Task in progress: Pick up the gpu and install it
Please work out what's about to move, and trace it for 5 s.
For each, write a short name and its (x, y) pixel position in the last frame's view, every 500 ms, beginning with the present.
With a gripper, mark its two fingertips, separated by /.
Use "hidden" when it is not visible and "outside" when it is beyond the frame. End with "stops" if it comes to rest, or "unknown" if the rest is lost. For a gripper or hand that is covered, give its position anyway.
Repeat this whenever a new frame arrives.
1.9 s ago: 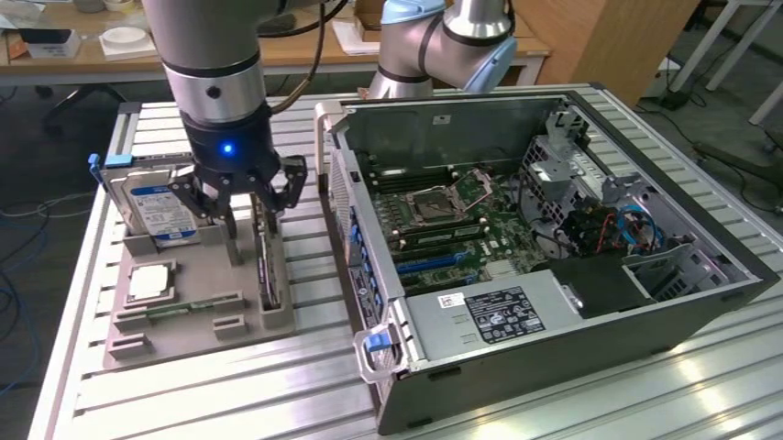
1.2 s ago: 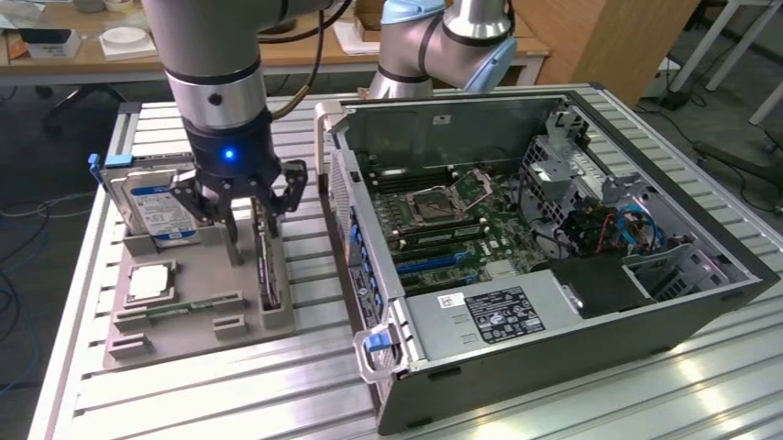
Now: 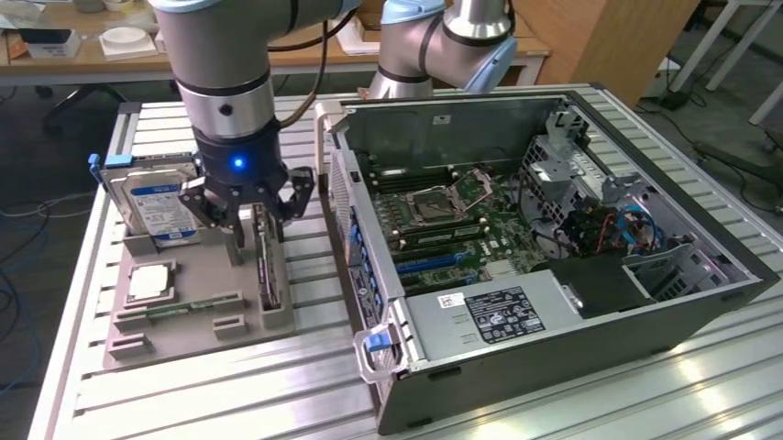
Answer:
gripper: (280, 238)/(245, 243) (281, 241)/(245, 245) (281, 243)/(246, 248) (282, 246)/(247, 251) (282, 247)/(247, 253) (282, 248)/(247, 254) (282, 249)/(248, 255) (283, 251)/(248, 257) stops

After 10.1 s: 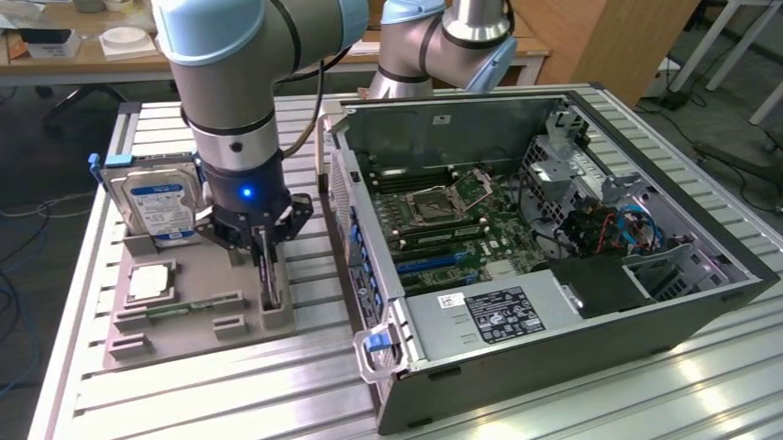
graphics card: (267, 259) (266, 257) (265, 254) (263, 248) (262, 242) (261, 238) (260, 233) (259, 229) (258, 225) (257, 220) (256, 215)
gripper: (273, 258)/(260, 260) (273, 256)/(259, 259) (272, 253)/(259, 255) (272, 249)/(258, 251) (270, 243)/(256, 245) (270, 239)/(256, 241) (269, 236)/(255, 238) (268, 231)/(254, 234) (268, 228)/(253, 230) (267, 224)/(252, 226) (266, 219)/(251, 222)

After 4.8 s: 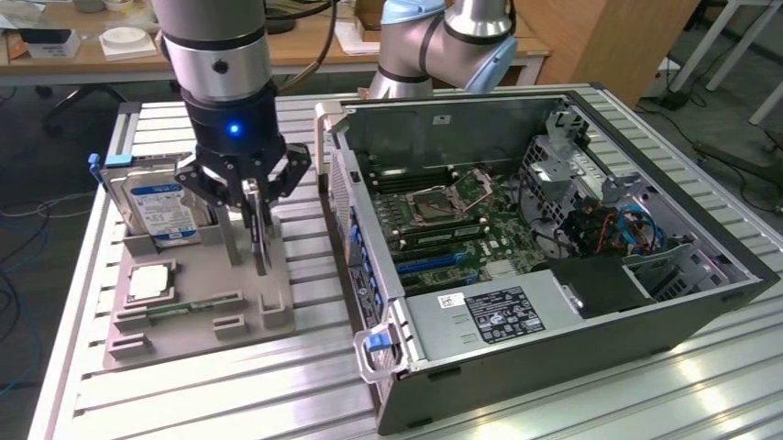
graphics card: (257, 218) (256, 212) (255, 206) (254, 201) (252, 195) (251, 189) (250, 182) (249, 175) (247, 169) (246, 163) (245, 156)
gripper: (267, 221)/(252, 224) (266, 216)/(250, 219) (265, 211)/(249, 213) (263, 205)/(248, 207) (263, 200)/(247, 202) (261, 194)/(246, 197) (260, 189)/(244, 191) (259, 182)/(243, 185) (258, 176)/(241, 178) (257, 171)/(240, 173) (256, 165)/(239, 167)

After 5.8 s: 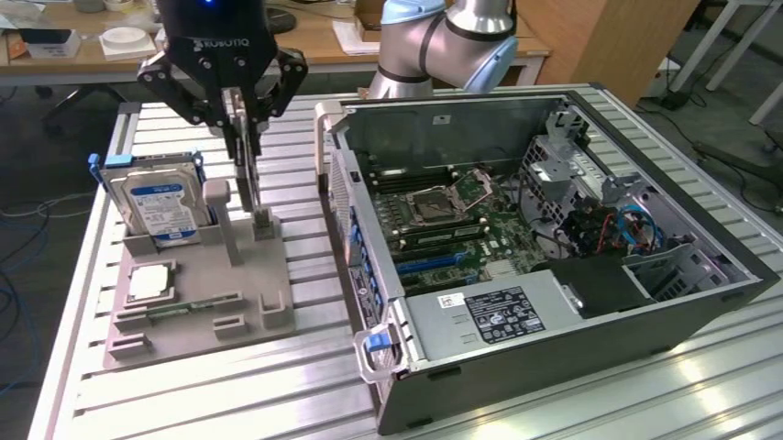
graphics card: (243, 147) (242, 139) (241, 134) (240, 132) (244, 132) (250, 133) (253, 134) (257, 134) (265, 133) (272, 133) (278, 132)
gripper: (254, 155)/(237, 157) (253, 147)/(235, 149) (252, 141)/(234, 143) (252, 141)/(234, 143) (256, 140)/(238, 142) (262, 141)/(243, 143) (264, 145)/(246, 147) (268, 145)/(250, 147) (275, 145)/(257, 147) (282, 144)/(265, 146) (287, 144)/(270, 145)

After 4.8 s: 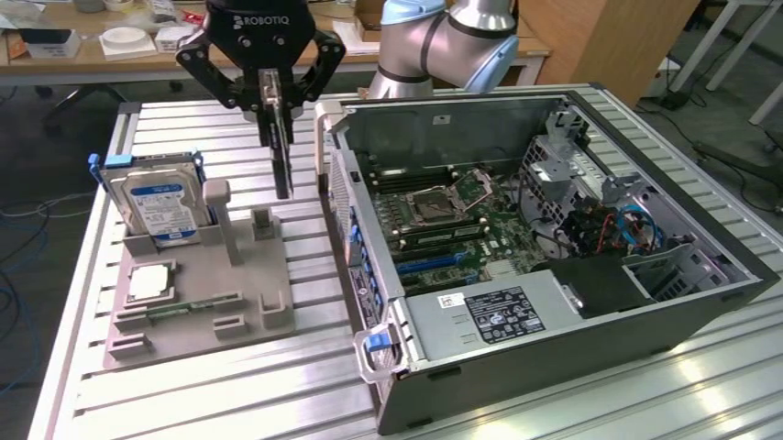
graphics card: (276, 132) (281, 132) (285, 131) (290, 131) (294, 131) (300, 130) (307, 130) (312, 130) (319, 129) (326, 128) (335, 127)
gripper: (286, 144)/(268, 146) (290, 143)/(272, 145) (293, 143)/(275, 145) (297, 143)/(279, 144) (302, 142)/(284, 144) (306, 142)/(289, 144) (312, 141)/(295, 143) (317, 141)/(300, 143) (323, 140)/(306, 142) (329, 140)/(312, 141) (337, 139)/(320, 141)

